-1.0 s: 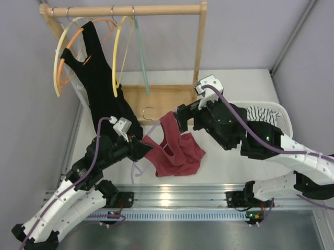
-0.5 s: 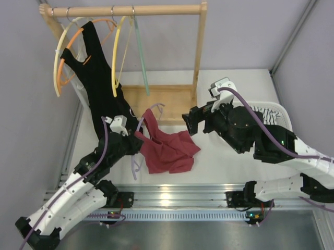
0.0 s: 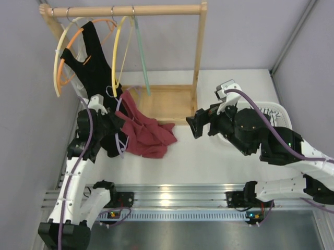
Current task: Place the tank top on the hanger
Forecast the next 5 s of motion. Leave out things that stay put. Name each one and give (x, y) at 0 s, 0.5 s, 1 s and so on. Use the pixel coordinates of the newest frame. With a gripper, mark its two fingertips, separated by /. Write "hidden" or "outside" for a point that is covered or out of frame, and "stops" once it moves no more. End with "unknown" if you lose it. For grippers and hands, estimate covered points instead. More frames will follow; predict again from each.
dark red tank top: (145, 130) (132, 116) (129, 104) (126, 90) (123, 85) stops
lavender hanger: (125, 116) (109, 92) (105, 75) (103, 57) (103, 51) stops
robot's left gripper: (122, 121)/(124, 120) (106, 95)/(109, 95) (99, 76)/(102, 76) (98, 62)/(101, 62) (99, 54)/(102, 54) (98, 52)/(100, 52) (101, 52)/(104, 52) (87, 49)/(98, 48) (111, 48)/(122, 50) (179, 110)/(186, 114) (178, 149)/(185, 153)
robot's right gripper: (187, 117)/(210, 105) (186, 119)/(208, 107) (184, 119)/(206, 107) (184, 119)/(206, 107) (183, 119)/(206, 107) (184, 120)/(206, 108) (185, 121)/(207, 108) (185, 122)/(207, 109) (186, 124)/(209, 113) (207, 128)/(230, 124) (200, 143)/(221, 139)

